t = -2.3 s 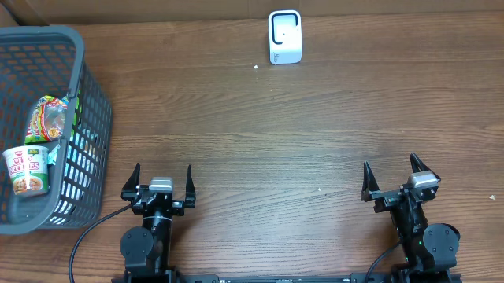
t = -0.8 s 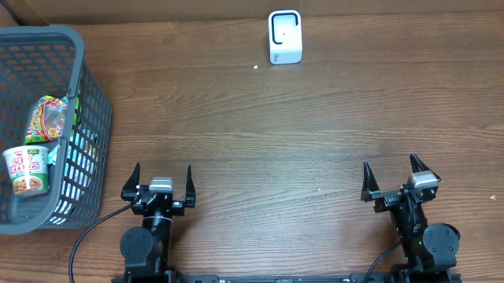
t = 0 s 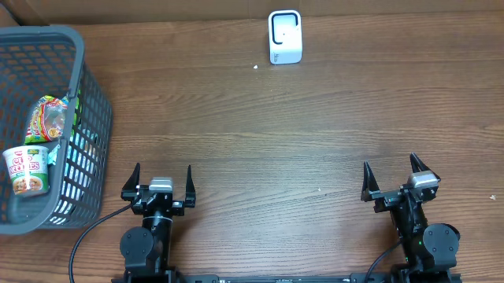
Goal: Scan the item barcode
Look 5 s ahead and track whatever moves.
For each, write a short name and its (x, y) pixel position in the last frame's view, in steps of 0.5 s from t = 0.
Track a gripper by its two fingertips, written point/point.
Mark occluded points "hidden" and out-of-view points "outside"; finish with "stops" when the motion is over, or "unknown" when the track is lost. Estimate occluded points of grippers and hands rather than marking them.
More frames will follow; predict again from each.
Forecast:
left gripper: (138, 164)/(190, 165) (137, 164)/(188, 164) (136, 164)/(190, 166) (122, 146)/(185, 146) (109, 96)/(174, 96) (39, 106)/(86, 107) (0, 124)/(30, 125) (0, 135)/(17, 135) (2, 142)/(25, 141) (7, 154)/(44, 154) (13, 159)/(50, 157)

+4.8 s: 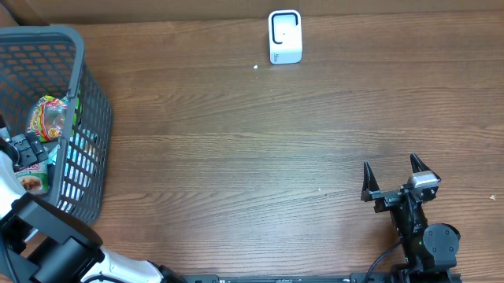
cup noodles container: (28, 169) (32, 168) (35, 167) (38, 163) (30, 150) (25, 113) (92, 79) (192, 101) (221, 133) (219, 140) (218, 147)
left gripper: (9, 156)/(46, 154) (16, 162)/(54, 159) (19, 164)/(55, 158) (20, 164)/(56, 152) (12, 157)/(47, 140) (7, 126)/(41, 105) (71, 90)/(111, 75) (172, 103)/(212, 98) (188, 120)/(226, 115) (151, 94)/(195, 90) (113, 67)/(164, 64)

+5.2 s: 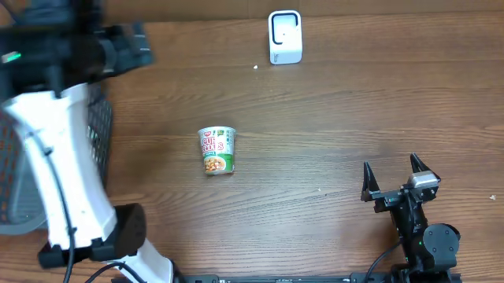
light teal packet: hidden (73, 155) (71, 149) (70, 147) (70, 147) (70, 147) (70, 147) (70, 147) (72, 143) stops
left gripper: (98, 57)/(151, 53) (9, 80)/(27, 75) (18, 90)/(44, 78) (17, 91)/(48, 77) (13, 97)/(48, 89) (6, 114)/(54, 140) (0, 88)/(13, 85) (33, 118)/(58, 105) (39, 113)/(59, 101) (43, 112)/(59, 102) (46, 112)/(57, 107)

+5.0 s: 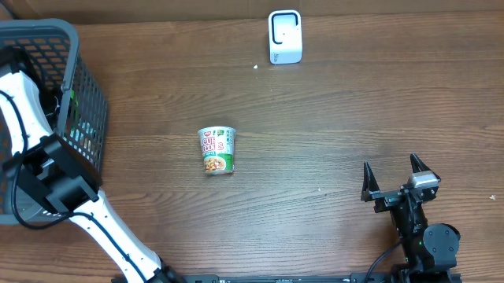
green Haribo candy bag: (50, 114) (50, 113) (49, 112) (53, 112) (71, 108) (119, 88) (181, 91) (265, 131) (280, 139) (276, 140) (274, 140)
grey plastic basket: (42, 122) (39, 118) (36, 115) (35, 114) (42, 124) stops
left gripper: (46, 112)/(57, 107) (42, 109)/(51, 103) (39, 108)/(47, 102) (42, 111)/(50, 106) (61, 110)/(69, 104) (106, 92)/(114, 88) (169, 94)/(178, 90) (260, 124)/(270, 120) (219, 109)/(240, 105) (145, 82)/(179, 80) (86, 60)/(132, 60)

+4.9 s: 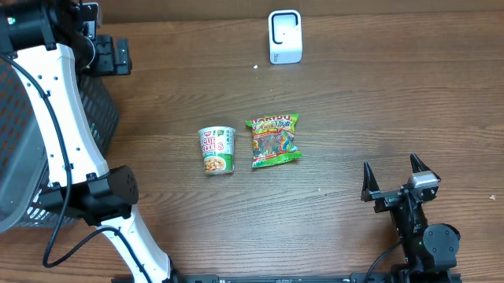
light teal packet: hidden hidden hidden hidden hidden (64, 137) (64, 137) (64, 137) (64, 135) (62, 130) (60, 123)
grey plastic basket: (42, 124) (41, 123) (40, 122) (34, 116) (31, 112) stops
left gripper: (85, 60)/(131, 60) (94, 61)/(139, 62) (106, 63)/(151, 67) (88, 57)/(133, 58) (46, 66)/(76, 64) (0, 97)/(12, 91) (9, 117)/(34, 103) (27, 123)/(52, 106) (39, 126)/(56, 112) (41, 120)/(54, 110) (32, 111)/(46, 97)

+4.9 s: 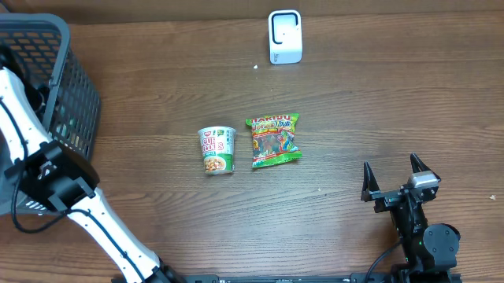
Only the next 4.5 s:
light teal packet: (61, 126) (58, 119) (57, 119) (58, 119) (58, 119) (56, 117) (30, 78) (65, 51) (209, 74) (289, 83)
left gripper: (39, 113)/(50, 104) (12, 96)/(28, 77) (0, 69)/(6, 57) (21, 97)/(33, 85) (39, 118)/(54, 107) (41, 114)/(50, 108) (22, 82)/(33, 78) (62, 60)/(75, 57) (203, 81)/(214, 78) (283, 93)/(295, 91)

